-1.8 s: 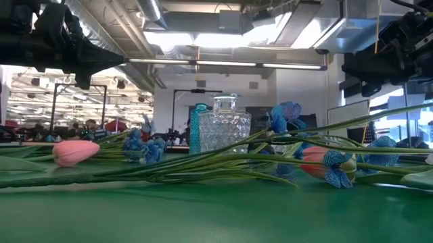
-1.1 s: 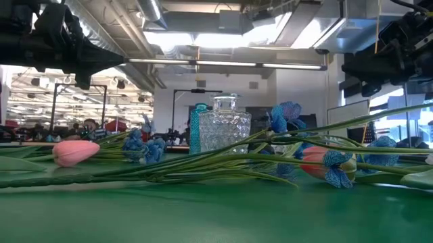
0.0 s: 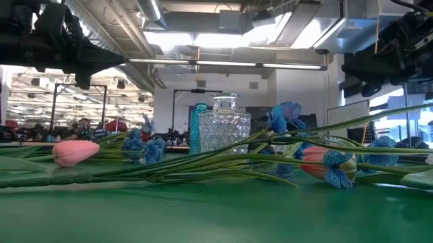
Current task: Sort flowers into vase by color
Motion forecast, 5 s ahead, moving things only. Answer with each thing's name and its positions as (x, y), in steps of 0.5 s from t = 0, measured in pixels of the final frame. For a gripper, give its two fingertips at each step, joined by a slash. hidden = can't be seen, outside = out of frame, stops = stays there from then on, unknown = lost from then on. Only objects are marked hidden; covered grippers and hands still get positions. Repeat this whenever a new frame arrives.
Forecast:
white flower bunch: (313, 155) (313, 155) (313, 155) (313, 155) (313, 155) (313, 155) (313, 155) (313, 155) (313, 155) (313, 155) (295, 108)
robot's right gripper: (342, 71)/(341, 72) (342, 71)/(341, 72) (342, 71)/(341, 72) (342, 71)/(341, 72) (342, 70)/(341, 71) (335, 51)/(334, 52) (325, 57)/(325, 58) (341, 121)/(347, 118) (325, 148)/(335, 148) (334, 158)/(340, 158) (314, 144)/(314, 144)

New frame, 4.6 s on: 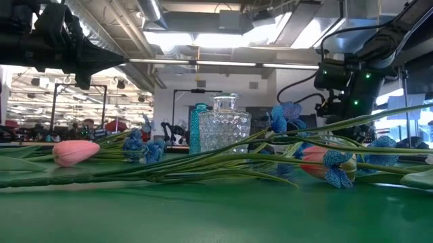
white flower bunch: (313, 155) (291, 96) (268, 30) (271, 10) (225, 15) (213, 26) (204, 35) (197, 44) (190, 54) (188, 60) (194, 65)
robot's right gripper: (334, 158)/(339, 157) (306, 134)/(307, 134) (272, 43)/(272, 44) (261, 8)/(261, 10) (219, 23)/(219, 24) (209, 37)/(209, 38) (201, 46)/(201, 47) (194, 61)/(194, 62) (195, 58)/(196, 61) (197, 62)/(200, 69) (233, 70)/(235, 74)

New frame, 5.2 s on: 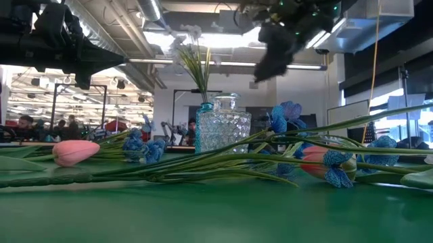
dark tulip: hidden hidden hidden hidden hidden hidden hidden (290, 16) (272, 15) stops
robot's left gripper: (123, 60)/(123, 60) (123, 60)/(123, 60) (123, 59)/(123, 59) (123, 59)/(123, 59) (122, 59)/(122, 59) (122, 59)/(122, 59) (122, 53)/(122, 53) (120, 2)/(120, 2) outside outside outside
robot's right gripper: (257, 75)/(258, 82) (322, 118)/(319, 117) (348, 132)/(342, 132) (348, 151)/(346, 153) (349, 169)/(347, 167) (342, 159)/(342, 159) (302, 69)/(302, 69) outside outside stops

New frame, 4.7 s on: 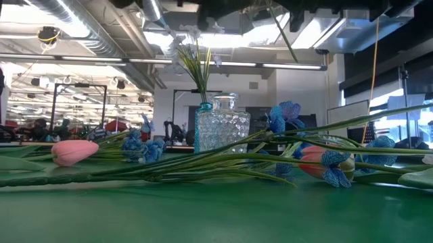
dark tulip: (273, 14) (274, 14) (273, 17) (264, 20) (250, 14) (231, 22) (207, 28) (206, 25) (206, 26) (208, 30) (213, 34)
robot's left gripper: (250, 2)/outside outside outside outside (249, 3)/(249, 2) outside (209, 7)/(209, 6) outside outside (218, 9)/(218, 9) outside
robot's right gripper: outside outside (261, 1)/(261, 1) (256, 5)/(256, 5) (253, 13)/(253, 13) outside outside/(281, 1) outside/(281, 3) outside/(282, 6) outside/(283, 10) outside/(283, 12)

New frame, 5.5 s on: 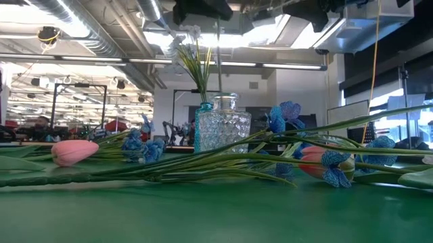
dark tulip: (219, 37) (219, 50) (220, 63) (220, 71) stops
blue flower bunch: (247, 157) (247, 157) (247, 157) (247, 157) (247, 157) (247, 157) (238, 107) hidden hidden (212, 10) (218, 17)
robot's left gripper: (227, 16)/(228, 15) (215, 24)/(219, 14) (168, 9)/outside outside (164, 121)/(157, 122) (152, 178)/(148, 186) (109, 145)/(109, 145) outside outside outside outside
robot's right gripper: outside/(283, 12) outside/(283, 12) outside outside outside outside stops

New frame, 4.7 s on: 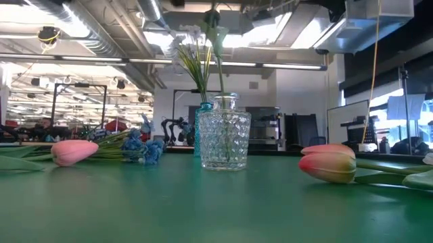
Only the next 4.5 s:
blue flower bunch: (212, 10) (223, 22) (234, 34) (241, 45) (238, 50) (236, 53) stops
clear glass vase: (225, 134) (224, 134) (223, 134) (222, 134) (218, 134) stops
pink and yellow tulip: (369, 171) (369, 171) (369, 171) (369, 171) (369, 171) (369, 171) (369, 171) (370, 169) (372, 163) (373, 159)
robot's left gripper: outside outside (252, 20)/(252, 20) (232, 60)/(233, 59) (220, 52)/(225, 46) (171, 50)/(174, 43) (149, 27)/(148, 10) (149, 27)/(148, 10) (149, 27)/(148, 11) (155, 34)/(157, 19)
robot's right gripper: outside outside/(301, 1) outside/(302, 4) outside/(302, 6) outside/(302, 6) outside/(304, 7) outside/(353, 11) (430, 50)/(418, 73) outside outside

